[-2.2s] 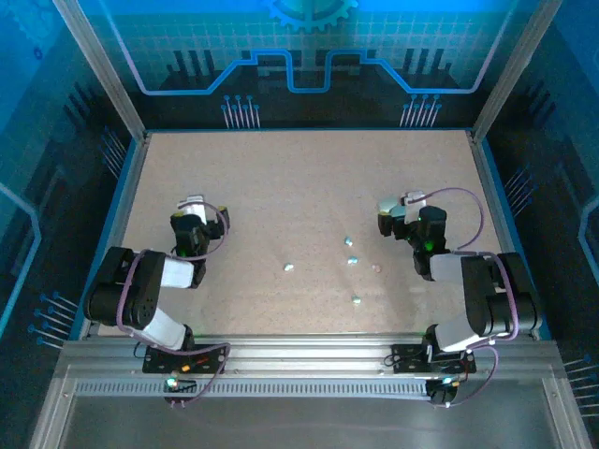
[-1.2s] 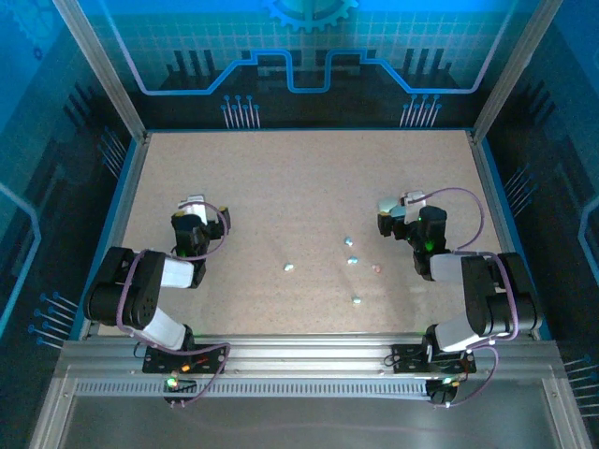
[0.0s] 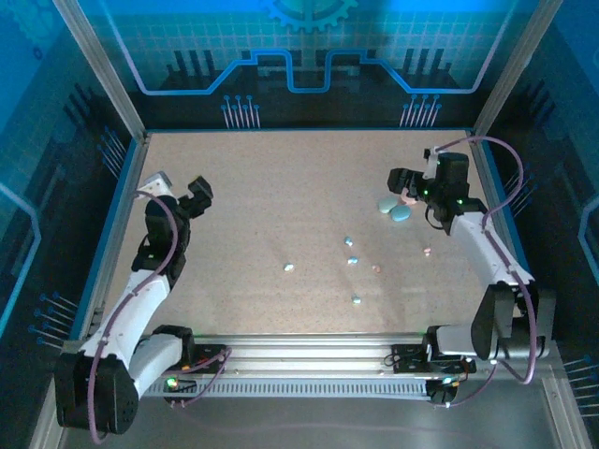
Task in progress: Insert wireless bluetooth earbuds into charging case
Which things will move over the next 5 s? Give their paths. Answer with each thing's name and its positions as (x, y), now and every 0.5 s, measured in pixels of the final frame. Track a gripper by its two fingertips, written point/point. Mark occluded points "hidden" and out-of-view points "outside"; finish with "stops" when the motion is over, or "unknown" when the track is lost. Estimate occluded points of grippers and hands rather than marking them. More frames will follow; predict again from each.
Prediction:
mint green charging case: (387, 204) (387, 204) (387, 204) (387, 204) (386, 204) (384, 204) (383, 204) (381, 205) (375, 206) (371, 206) (367, 205)
robot's left gripper: (164, 195)/(194, 179) (230, 217)/(258, 210) (239, 223)/(267, 218) stops
robot's right gripper: (397, 174)/(427, 182) (384, 179)/(405, 186) (379, 187)/(400, 193) (377, 194)/(398, 199) (374, 196)/(395, 200) (373, 197)/(395, 201) (374, 195)/(397, 199) (372, 199)/(394, 202) (361, 207)/(383, 210) (354, 214)/(376, 214) (354, 208)/(377, 210)

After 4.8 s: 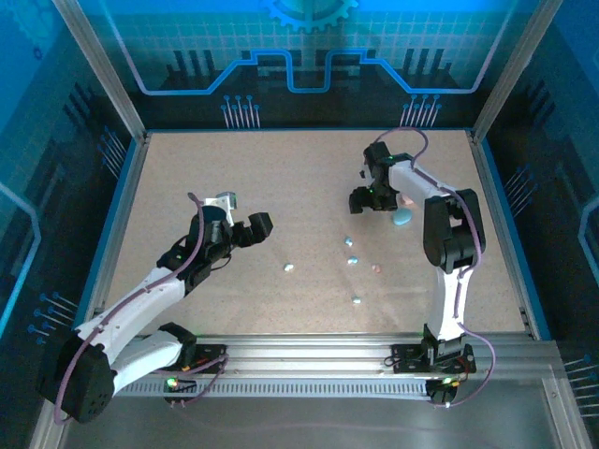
mint green charging case: (370, 205) (366, 206) (368, 206) (370, 206) (371, 205) (369, 205) (367, 204) (356, 202) (337, 201) (320, 199) (318, 202)
robot's left gripper: (237, 222)/(266, 217) (237, 223)/(266, 218) (236, 223)/(265, 217) (236, 223)/(265, 217) (236, 223)/(265, 217) (236, 223)/(265, 217) (236, 223)/(265, 217) (236, 223)/(265, 217) (240, 217)/(267, 212) (267, 193)/(287, 191) (298, 202)/(313, 204)
robot's right gripper: (358, 210)/(381, 210) (353, 208)/(373, 213) (360, 209)/(376, 212) (365, 211)/(382, 214) (359, 206)/(379, 205) (359, 207)/(375, 207) (357, 204)/(372, 203) (357, 207)/(369, 206) (350, 209)/(362, 207) (316, 211)/(324, 201) (312, 210)/(319, 197)

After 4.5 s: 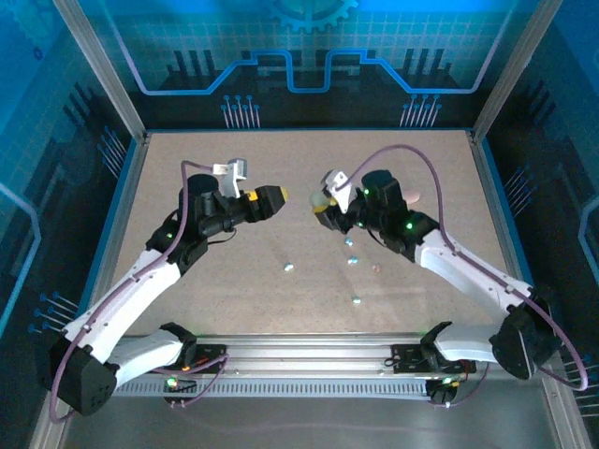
mint green charging case: (320, 199) (318, 202) (317, 205) (315, 205) (314, 198) (313, 194) (313, 193) (312, 195) (311, 201) (309, 207) (310, 208)
robot's left gripper: (263, 193)/(284, 190) (297, 202)/(312, 203) (304, 203)/(312, 204) (306, 202)/(311, 201) (304, 194)/(307, 192) (305, 191)/(308, 189) (305, 191)/(308, 189) (299, 193)/(310, 192) (294, 198)/(308, 219) (302, 202)/(312, 222) (306, 205)/(312, 218)
robot's right gripper: (317, 206)/(326, 197) (312, 210)/(319, 197) (309, 212)/(315, 199) (312, 215)/(323, 195) (322, 213)/(336, 190) (315, 204)/(323, 186) (314, 201)/(320, 186) (317, 199)/(322, 186) (317, 209)/(318, 198) (316, 212)/(316, 202) (316, 215)/(316, 205)

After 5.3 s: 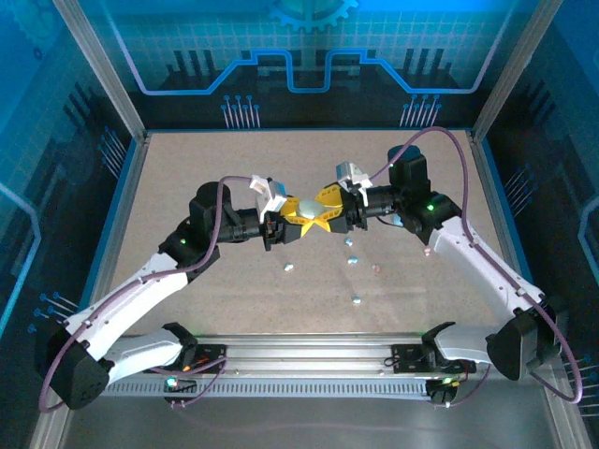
mint green charging case: (311, 209) (310, 213) (311, 213) (309, 214) (308, 214) (307, 214) (305, 214) (304, 216) (300, 216) (279, 206) (256, 203)
robot's left gripper: (306, 206)/(311, 218) (306, 211)/(310, 222) (307, 212)/(311, 223) (307, 211)/(312, 224) (309, 209)/(316, 227) (309, 209)/(316, 227) (309, 212)/(314, 226) (309, 217)/(314, 229) (304, 216)/(310, 226) (284, 206)/(291, 215) (254, 198)/(263, 207)
robot's right gripper: (317, 217)/(316, 203) (318, 209)/(320, 193) (315, 202)/(317, 191) (313, 202)/(314, 199) (309, 205)/(310, 201) (309, 203)/(310, 200) (309, 202)/(309, 199) (308, 207)/(312, 193) (352, 173)/(363, 169) (344, 245)/(355, 248) (312, 264)/(323, 264)

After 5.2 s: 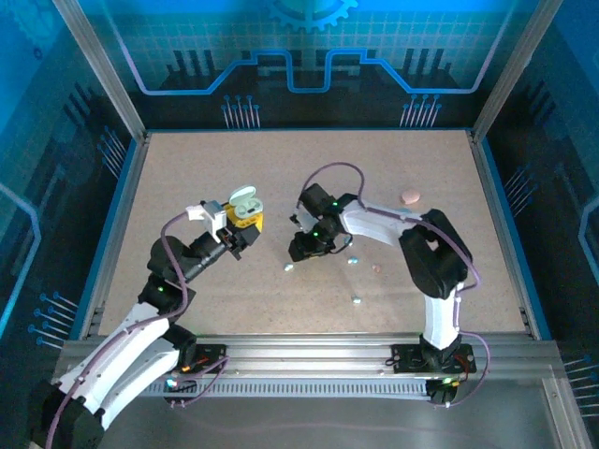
mint green charging case: (247, 204) (248, 204) (249, 205) (249, 205) (246, 203) (246, 203) (246, 202) (247, 202) (251, 201) (256, 199) (265, 202)
mint green earbud: (288, 268) (288, 272) (288, 276) (287, 281) (287, 281) (287, 281) (287, 282) (289, 278) (298, 254) (307, 230) (309, 220)
robot's left gripper: (248, 201)/(258, 210) (248, 203)/(258, 212) (250, 203)/(260, 212) (251, 203)/(260, 212) (248, 200)/(258, 210) (248, 200)/(258, 209) (248, 200)/(258, 210) (248, 200)/(258, 210) (248, 200)/(258, 210) (256, 200)/(266, 208) (265, 200)/(274, 208)
robot's right gripper: (295, 259)/(305, 257) (279, 263)/(287, 260) (285, 274)/(292, 271) (283, 275)/(291, 272) (274, 274)/(283, 269) (277, 280)/(285, 275) (279, 283)/(286, 277) (281, 283)/(287, 278) (284, 280)/(288, 277) (307, 225)/(310, 227) (306, 215)/(307, 217)

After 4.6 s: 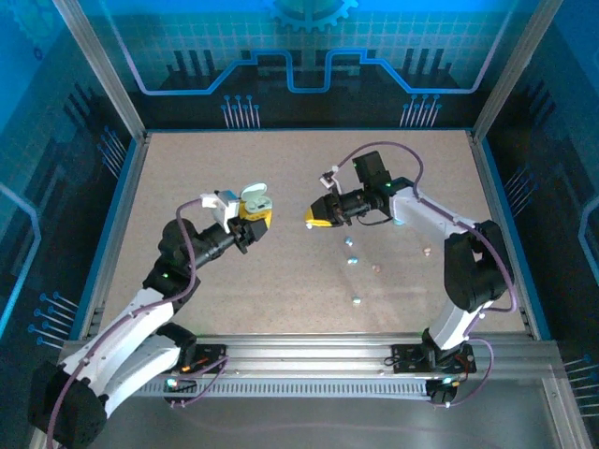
mint green charging case: (256, 199) (267, 203) (278, 206) (288, 208) stops
mint green earbud: (309, 225) (309, 219) (306, 213) (294, 211) (290, 212) stops
robot's left gripper: (258, 199)/(268, 207) (266, 200)/(275, 209) (280, 204)/(288, 214) (291, 204)/(300, 215) stops
robot's right gripper: (306, 219)/(308, 221) (306, 213)/(307, 215) (305, 203)/(306, 205) (292, 204)/(294, 206) (290, 201)/(292, 203) (286, 203)/(289, 204) (284, 205)/(289, 206) (283, 201)/(287, 202) (285, 204)/(289, 204) (284, 204)/(291, 205) (287, 206)/(294, 206)

